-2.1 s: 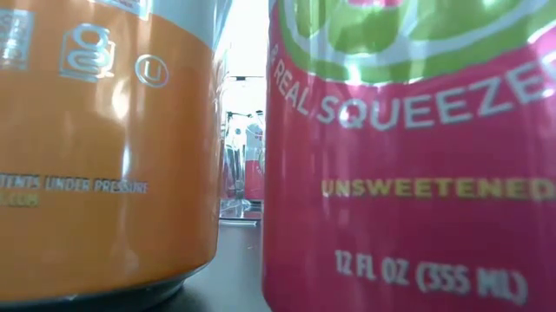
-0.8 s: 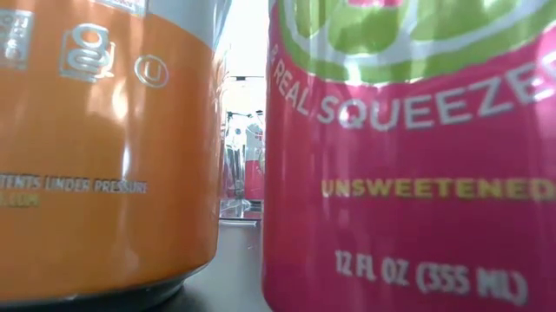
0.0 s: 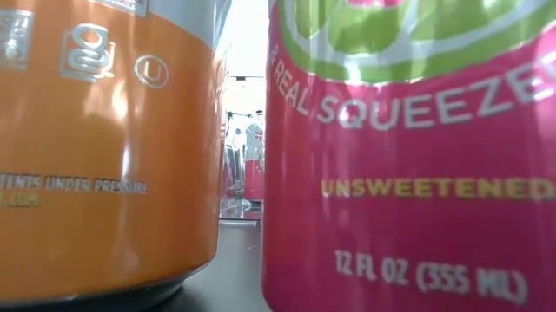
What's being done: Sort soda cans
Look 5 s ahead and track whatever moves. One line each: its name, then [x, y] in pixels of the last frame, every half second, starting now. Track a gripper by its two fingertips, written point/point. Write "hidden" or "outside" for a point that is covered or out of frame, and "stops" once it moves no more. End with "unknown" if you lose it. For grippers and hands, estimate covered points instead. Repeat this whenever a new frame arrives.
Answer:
pink and white Spindrift can: [415, 139] [415, 139] [448, 78] [388, 82] [327, 87] [310, 106] [320, 135] [319, 156] stops
black robot gripper: outside outside outside outside [265, 63]/[327, 71] [274, 81]/[333, 88] [288, 112]/[343, 116] [292, 133]/[344, 139] stops

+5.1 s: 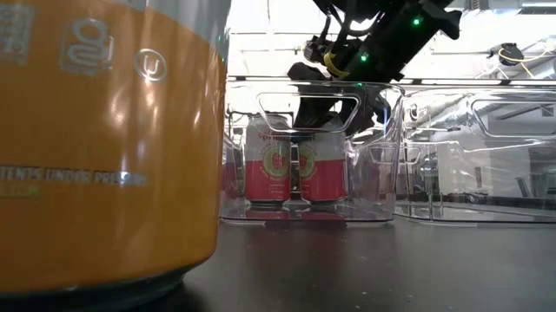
black robot gripper: [293, 135]/[344, 136] [293, 135]/[344, 136] [292, 123]/[336, 126] [293, 101]/[326, 108] [337, 45]/[351, 45] [356, 15]/[367, 15] outside outside outside outside outside

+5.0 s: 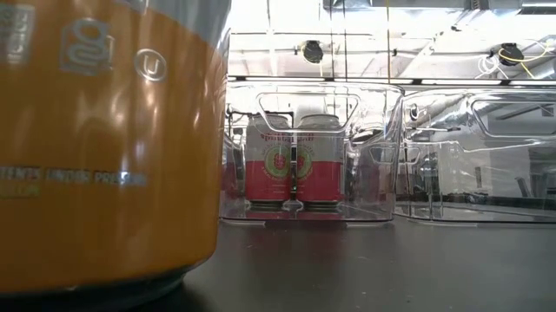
slim white and blue Celsius can: hidden hidden hidden hidden hidden hidden hidden [483, 31] [434, 74] [395, 122] [389, 136]
black robot gripper: outside outside outside outside outside outside outside outside [437, 46]/[443, 53] [396, 96]/[400, 99] [387, 111]/[391, 112]

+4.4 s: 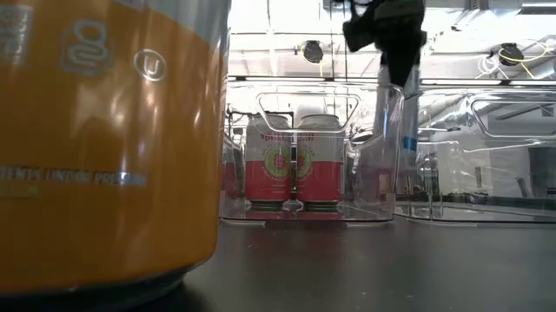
slim white and blue Celsius can: [396, 120] [390, 133] [384, 146] stops
black robot gripper: [398, 94]/[401, 96] [389, 108]/[393, 110] [381, 122]/[385, 123] [379, 126]/[383, 127] [379, 125]/[383, 126] [376, 125]/[382, 126] [385, 102]/[394, 110] [402, 63]/[415, 81] [418, 23]/[436, 53] outside outside

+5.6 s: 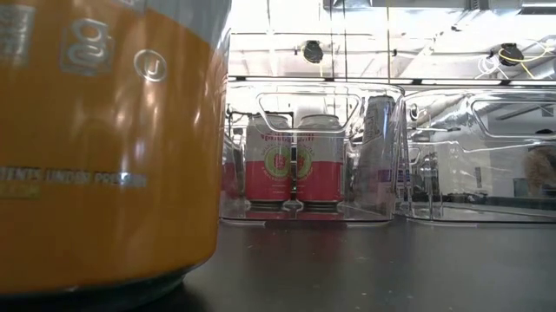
slim white and blue Celsius can: hidden hidden hidden hidden hidden hidden hidden [513, 31] [471, 92] [441, 128] [429, 136]
black robot gripper: outside outside outside outside outside outside outside outside [468, 64]/[499, 69] [429, 106]/[463, 103] [414, 114]/[447, 116]

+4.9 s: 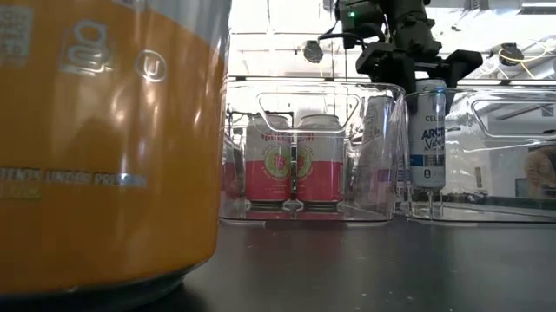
slim white and blue Celsius can: [428, 135] [430, 139] [463, 146] [459, 170] [448, 185] stops
black robot gripper: [414, 114]/[447, 115] [417, 118]/[451, 118] [415, 119]/[448, 120] [415, 120]/[447, 121] [418, 110]/[451, 114] [426, 63]/[461, 71] [417, 14]/[453, 12] [417, 1]/[452, 7] outside outside outside

